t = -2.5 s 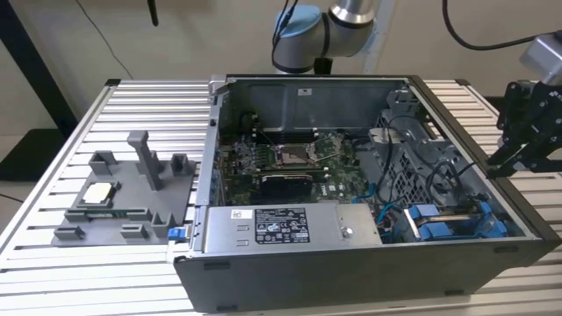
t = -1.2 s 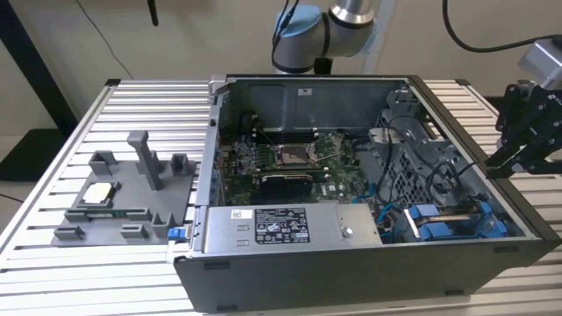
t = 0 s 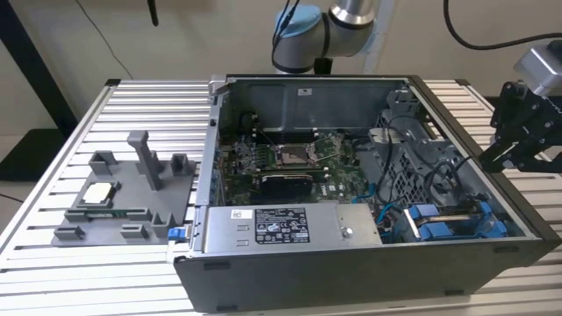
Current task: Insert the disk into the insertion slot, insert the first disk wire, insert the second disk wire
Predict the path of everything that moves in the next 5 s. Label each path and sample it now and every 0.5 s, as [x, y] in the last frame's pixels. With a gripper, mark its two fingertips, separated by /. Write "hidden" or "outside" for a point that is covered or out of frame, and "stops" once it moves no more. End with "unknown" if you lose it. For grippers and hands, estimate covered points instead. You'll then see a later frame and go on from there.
black disk cable: [454, 172] [454, 172] [453, 171] [452, 170] [450, 167] [450, 167] [449, 167] [446, 166] [443, 166] [439, 166] [437, 166]
gripper: [486, 159]/[492, 170] [486, 159]/[492, 170] [486, 160]/[492, 169] [487, 161]/[491, 167] [488, 162]/[490, 166] [488, 162]/[490, 166] [486, 162]/[489, 166] [485, 162]/[487, 165] [479, 162]/[481, 166] [474, 162]/[476, 165] [471, 160]/[474, 164]

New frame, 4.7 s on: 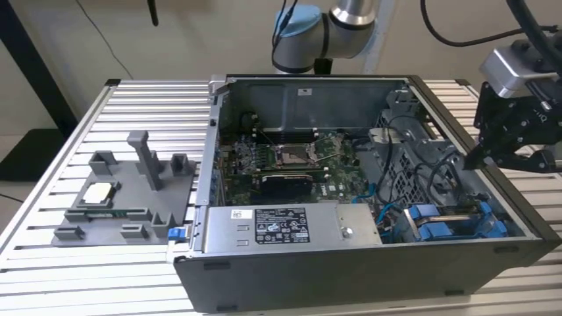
gripper: [473, 161]/[475, 165] [470, 160]/[472, 163] [466, 159]/[469, 163] [462, 159]/[464, 163] [459, 159]/[461, 163] [455, 159]/[457, 163] [455, 159]/[457, 163] [455, 160]/[457, 164] [454, 162]/[456, 166] [455, 167]/[457, 171] [458, 175]/[460, 179]

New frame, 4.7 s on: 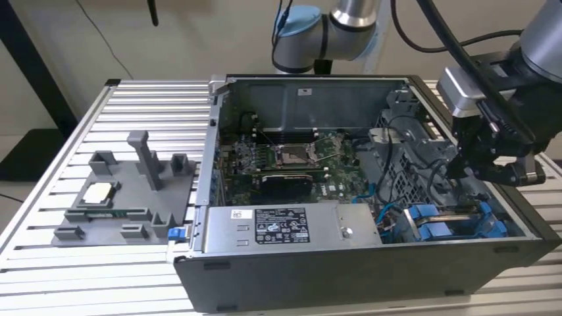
gripper: [456, 170]/[458, 174] [460, 178]/[462, 182] [460, 180]/[463, 184] [460, 180]/[463, 184] [459, 182]/[462, 187] [458, 186]/[460, 190] [459, 190]/[461, 194] [460, 192]/[462, 196] stops

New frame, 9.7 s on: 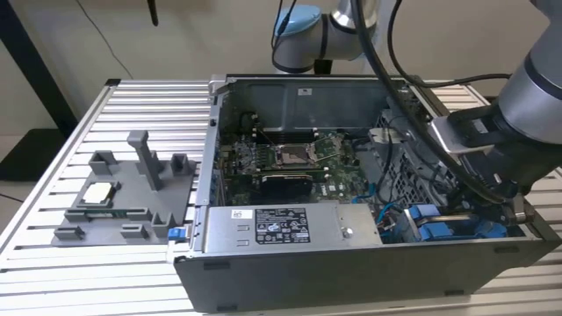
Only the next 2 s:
gripper: [456, 202]/[458, 206] [458, 195]/[463, 204] [464, 187]/[469, 196] [467, 188]/[472, 197] [471, 195]/[477, 204]

